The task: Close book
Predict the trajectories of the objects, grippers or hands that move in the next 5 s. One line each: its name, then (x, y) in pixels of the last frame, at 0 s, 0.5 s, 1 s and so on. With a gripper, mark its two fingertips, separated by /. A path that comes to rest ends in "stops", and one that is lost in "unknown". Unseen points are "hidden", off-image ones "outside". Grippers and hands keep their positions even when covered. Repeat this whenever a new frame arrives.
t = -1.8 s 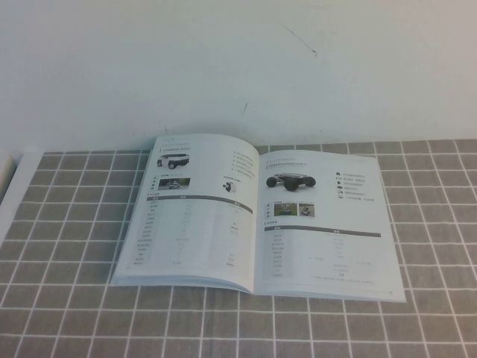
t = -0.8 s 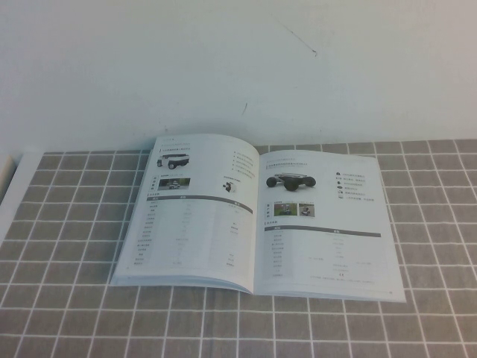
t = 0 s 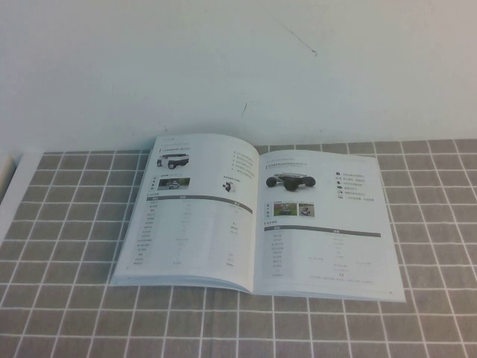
robot's left gripper: outside outside outside outside outside outside outside (64, 221)/(64, 221) (84, 273)/(84, 273) (103, 226)/(103, 226) (111, 227)/(117, 225)
robot's right gripper: outside outside outside outside outside outside outside outside (375, 234)/(375, 234) (350, 215)/(350, 215) (361, 233)/(361, 233)

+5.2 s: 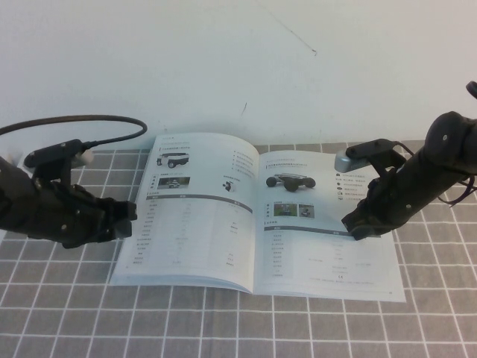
robot's left gripper: (105, 229)/(121, 224) (104, 232)/(122, 226) (112, 217)/(129, 209) (132, 184)/(148, 178) (137, 222)/(158, 213) (122, 208)/(146, 197) (120, 218)/(145, 207) (116, 220)/(141, 210) (127, 226)/(151, 215) (169, 201)/(185, 183) (134, 205)/(154, 188)

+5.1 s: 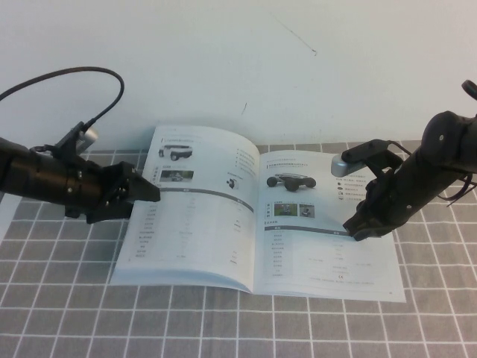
white robot catalog book: (257, 218) (258, 219) (258, 219) (260, 213) (259, 210) (285, 209) (312, 208) (326, 218) (328, 225) stops
robot's left gripper: (128, 206)/(148, 189) (114, 218)/(138, 204) (128, 225)/(148, 208) (155, 216)/(170, 197) (171, 173)/(176, 151) (235, 178)/(243, 155) (277, 148)/(287, 127) (289, 124)/(297, 105) (272, 147)/(272, 147) (221, 86)/(221, 86) (68, 4)/(68, 4)
robot's right gripper: (364, 235)/(364, 235) (364, 235)/(364, 235) (364, 235)/(364, 235) (364, 235)/(364, 235) (363, 232)/(363, 232) (369, 157)/(369, 157) (385, 141)/(385, 141) (379, 136)/(379, 136) (326, 221)/(326, 221) (341, 230)/(341, 230) outside

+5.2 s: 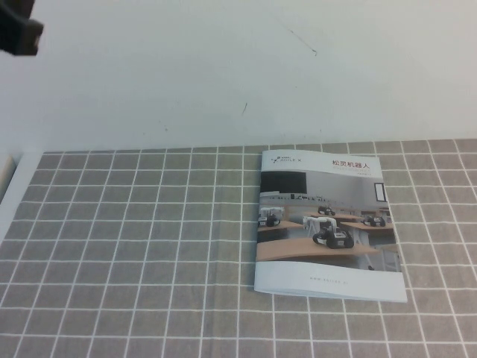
robot's left gripper: outside outside (26, 172)/(26, 172) (36, 196)/(36, 196) (54, 250)/(54, 251) (24, 324)/(24, 324) outside outside outside stops

